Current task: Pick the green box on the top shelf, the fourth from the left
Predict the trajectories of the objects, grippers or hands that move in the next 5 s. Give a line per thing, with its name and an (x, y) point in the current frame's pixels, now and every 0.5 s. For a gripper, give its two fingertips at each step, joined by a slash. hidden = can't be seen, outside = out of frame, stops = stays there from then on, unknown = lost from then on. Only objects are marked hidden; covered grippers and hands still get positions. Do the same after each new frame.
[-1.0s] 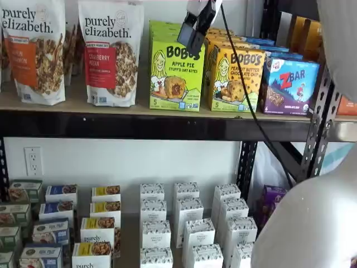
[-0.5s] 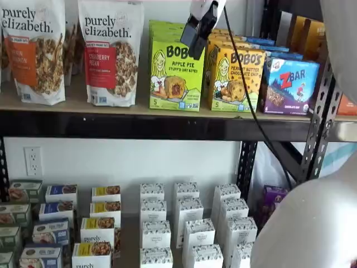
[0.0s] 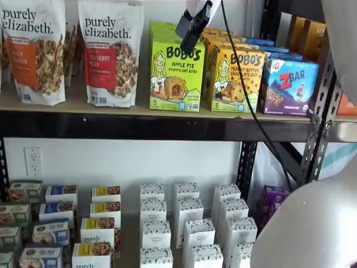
robot gripper: (186, 52)/(180, 35) (184, 49)/(179, 31) (182, 45)/(178, 27) (187, 47)/(182, 32) (192, 55)/(185, 39) (192, 59)/(186, 41) (190, 63)/(186, 42) (189, 64)/(186, 45) (190, 65)/(187, 49) (190, 65)/(188, 51) (191, 66)/(188, 52)

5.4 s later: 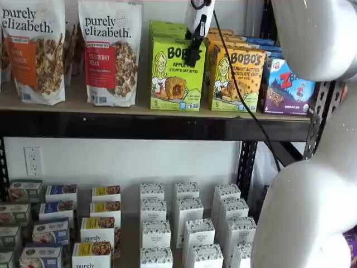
green Bobo's apple pie box: (177, 74) (178, 74) (178, 73) (178, 73) (184, 74) (185, 74) (189, 73) (194, 73) (201, 75) (209, 80) (216, 89)
robot gripper: (191, 66)/(189, 54) (191, 64)/(189, 52) (191, 63)/(189, 51) (191, 61)/(189, 50) (195, 60)/(193, 49) (196, 59)/(195, 48) (200, 58)/(199, 47) (206, 56)/(204, 45) (214, 59)/(211, 48) (223, 65)/(220, 54) (231, 74)/(228, 63)

